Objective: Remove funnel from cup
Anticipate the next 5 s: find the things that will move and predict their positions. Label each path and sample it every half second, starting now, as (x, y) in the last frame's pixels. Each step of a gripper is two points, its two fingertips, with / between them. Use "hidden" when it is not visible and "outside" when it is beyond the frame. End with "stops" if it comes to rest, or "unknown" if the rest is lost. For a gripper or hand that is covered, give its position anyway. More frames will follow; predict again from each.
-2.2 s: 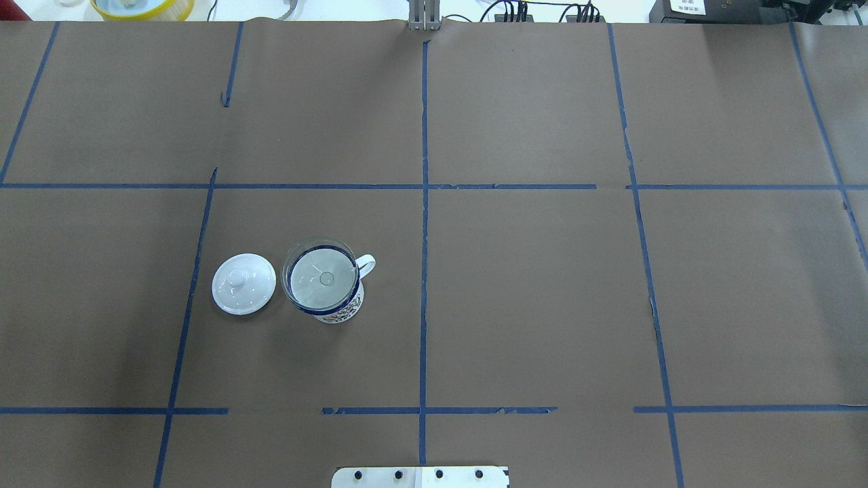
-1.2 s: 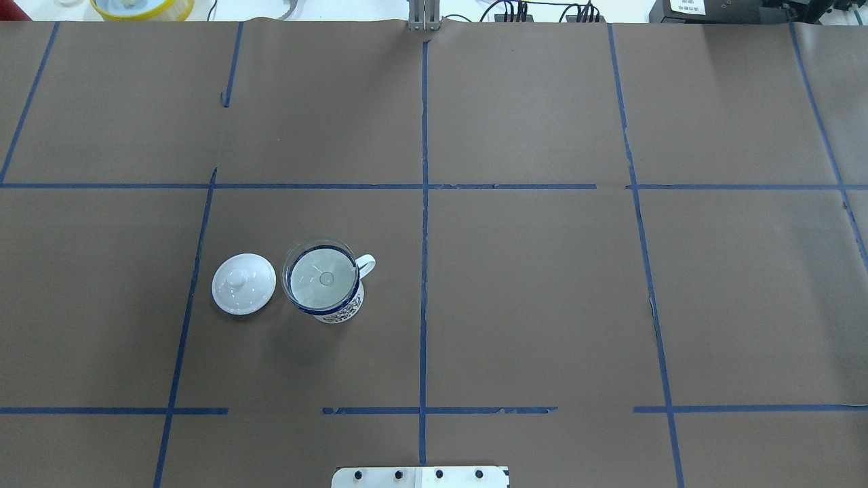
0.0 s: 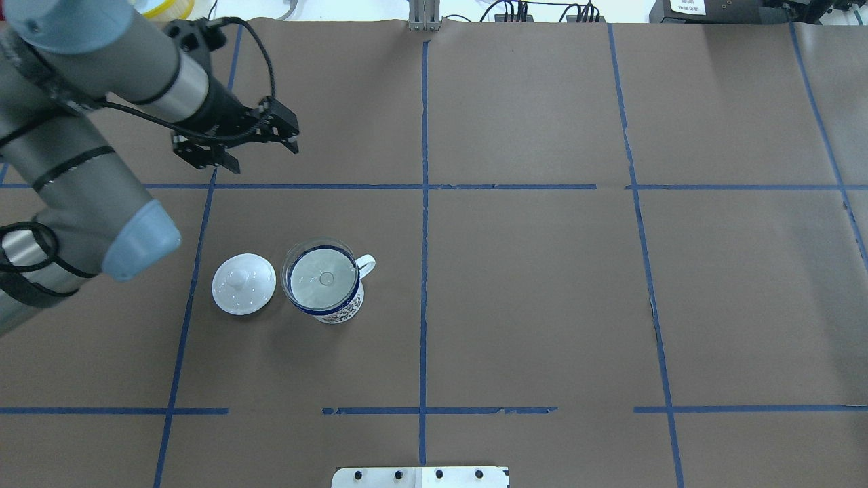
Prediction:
clear glass funnel: (321, 277) (321, 277) (321, 277) (321, 277) (313, 273) (289, 201) (305, 125) (294, 107) (284, 111) stops
robot's left gripper: (243, 169)/(297, 151) (319, 235)/(373, 214) (334, 268)/(380, 251) (349, 269)/(362, 264) (351, 266)/(354, 265) (324, 183)/(326, 182) (329, 90)/(331, 88) (311, 72)/(312, 70) (295, 85)/(296, 83) (293, 89)/(294, 86) (286, 101)/(304, 70)

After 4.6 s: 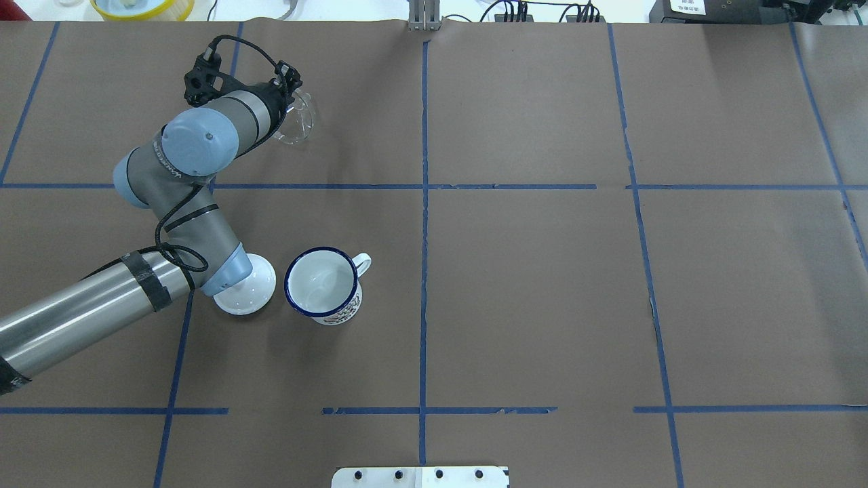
white round lid: (244, 283) (244, 283) (244, 283) (244, 283) (244, 283) (244, 283) (244, 283) (244, 283) (244, 283) (234, 277) (216, 265)
robot's left gripper: (291, 92)/(294, 85) (286, 104)/(311, 68) (252, 139)/(296, 116) (157, 204)/(211, 196) (162, 264)/(215, 261) (196, 279)/(244, 277) (219, 274)/(258, 272) (220, 274)/(257, 273) (220, 274)/(255, 273) (227, 275)/(246, 274) (204, 258)/(226, 258)

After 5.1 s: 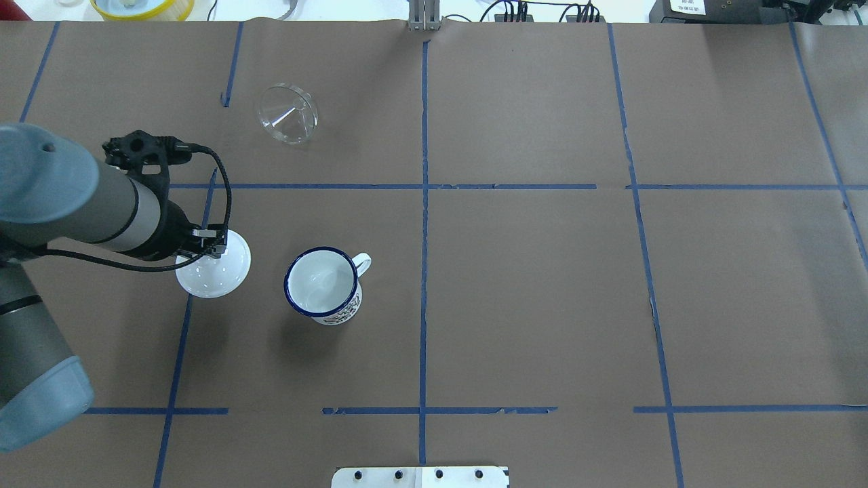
white round lid: (213, 263) (250, 253) (309, 248) (316, 264) (318, 274) (318, 279) stops
robot's left gripper: (196, 252)/(219, 252) (230, 231)/(256, 227) (291, 236)/(314, 231) (300, 253)/(322, 248) (301, 263)/(322, 258) (304, 268)/(325, 264) (300, 270)/(322, 266) (297, 269)/(323, 264) (270, 245)/(330, 232) (251, 182)/(302, 153) (138, 152)/(194, 144)

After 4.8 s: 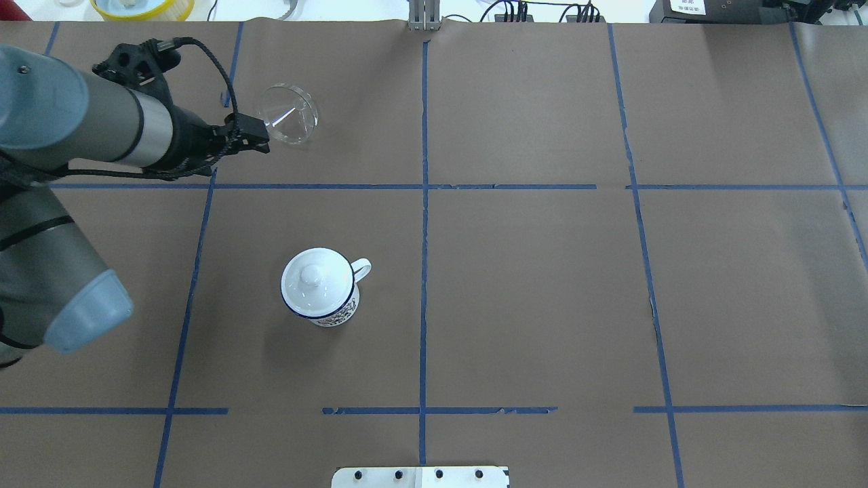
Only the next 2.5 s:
robot's left gripper: (209, 166)/(262, 146) outside/(59, 133) outside outside outside outside

